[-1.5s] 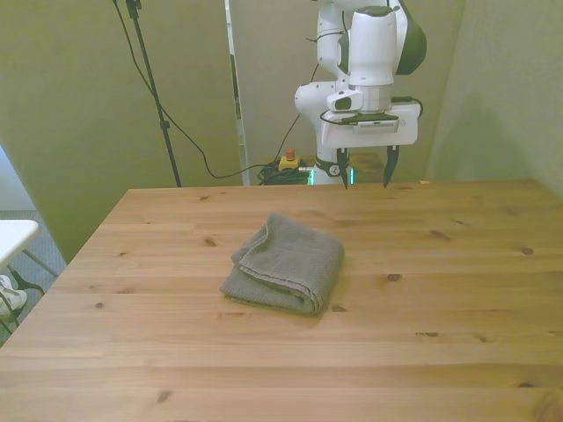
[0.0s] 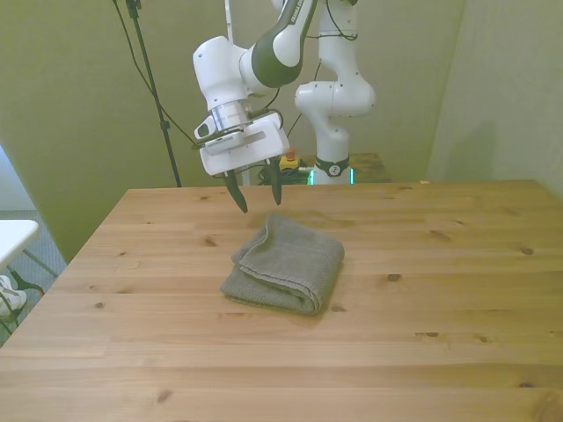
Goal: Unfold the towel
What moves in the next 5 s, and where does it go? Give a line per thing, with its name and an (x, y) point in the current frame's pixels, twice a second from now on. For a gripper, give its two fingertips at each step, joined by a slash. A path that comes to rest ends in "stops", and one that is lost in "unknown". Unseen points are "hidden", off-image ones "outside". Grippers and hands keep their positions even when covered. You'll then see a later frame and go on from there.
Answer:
gray towel: (285, 268) (285, 268) (285, 268) (285, 268) (285, 268) (285, 268) (288, 266) (304, 266) (326, 272) (335, 282) (339, 287)
gripper: (246, 208)/(276, 201) (251, 222)/(281, 211) (255, 234)/(285, 222) (257, 234)/(284, 223) (265, 232)/(277, 228) (269, 229)/(270, 229) (283, 215)/(283, 215) (347, 203)/(347, 203) (392, 212)/(392, 212) (401, 217)/(404, 216) (364, 227)/(386, 222)

